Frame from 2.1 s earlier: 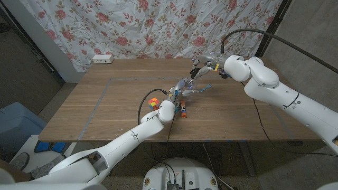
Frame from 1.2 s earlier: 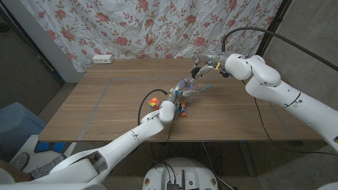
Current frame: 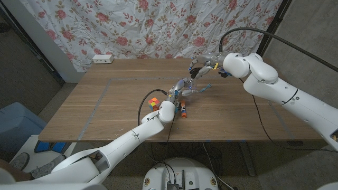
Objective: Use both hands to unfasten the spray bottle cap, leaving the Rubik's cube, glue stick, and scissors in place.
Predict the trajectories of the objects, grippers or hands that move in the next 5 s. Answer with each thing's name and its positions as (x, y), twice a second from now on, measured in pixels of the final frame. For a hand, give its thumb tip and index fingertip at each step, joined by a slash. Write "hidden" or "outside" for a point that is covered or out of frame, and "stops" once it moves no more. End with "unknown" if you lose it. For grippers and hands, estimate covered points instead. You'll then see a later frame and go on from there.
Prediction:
right robot hand: (195, 79)/(190, 69) (194, 77)/(190, 67) (192, 76)/(190, 64) (192, 74)/(191, 62) (194, 71)/(192, 59) (197, 70)/(193, 58) (200, 70)/(194, 60) (202, 70)/(195, 64) (202, 70)/(197, 65) stops

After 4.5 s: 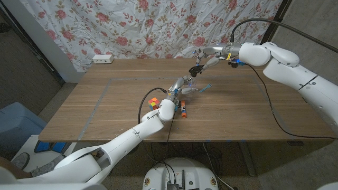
right robot hand: (202, 70)/(197, 65) (202, 69)/(197, 66) (202, 69)/(196, 68) (202, 69)/(196, 70) (202, 69)/(196, 71) (201, 69)/(194, 69) (201, 67)/(195, 64) (202, 65)/(196, 60) (200, 61)/(199, 56) (198, 56)/(204, 54) (198, 54)/(205, 59)

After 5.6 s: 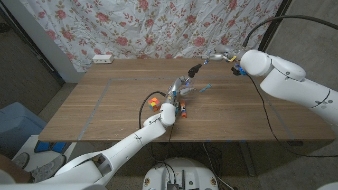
right robot hand: (196, 57)/(205, 63) (194, 59)/(203, 65) (192, 59)/(201, 66) (190, 59)/(199, 66) (188, 60)/(198, 65) (187, 63)/(197, 65) (188, 68)/(196, 65) (189, 70)/(196, 65) (191, 72)/(196, 64) (194, 72)/(195, 65) (197, 71)/(194, 67)

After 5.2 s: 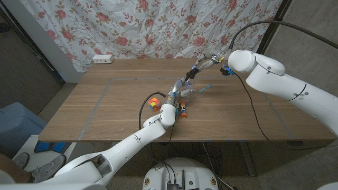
right robot hand: (198, 71)/(193, 67) (199, 70)/(193, 67) (199, 68)/(195, 63) (201, 63)/(199, 59) (200, 60)/(201, 56) (198, 60)/(202, 55) (195, 63)/(200, 56) (192, 69)/(198, 58) (191, 73)/(197, 61) (190, 76)/(195, 64) (190, 76)/(195, 65)

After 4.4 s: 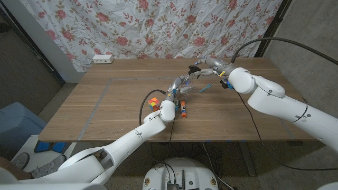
black spray cap with tube: (195, 71) (195, 71) (195, 71) (195, 71) (195, 71) (195, 71) (195, 71) (195, 70) (196, 69) (197, 67) (198, 64)
right robot hand: (190, 75)/(195, 64) (190, 77)/(195, 65) (190, 76)/(195, 65) (189, 76)/(195, 65) (189, 75)/(195, 65) (189, 75)/(194, 65) (189, 75)/(194, 65) (189, 74)/(195, 64) (190, 73)/(196, 63) (191, 71)/(197, 61) (193, 68)/(200, 57)

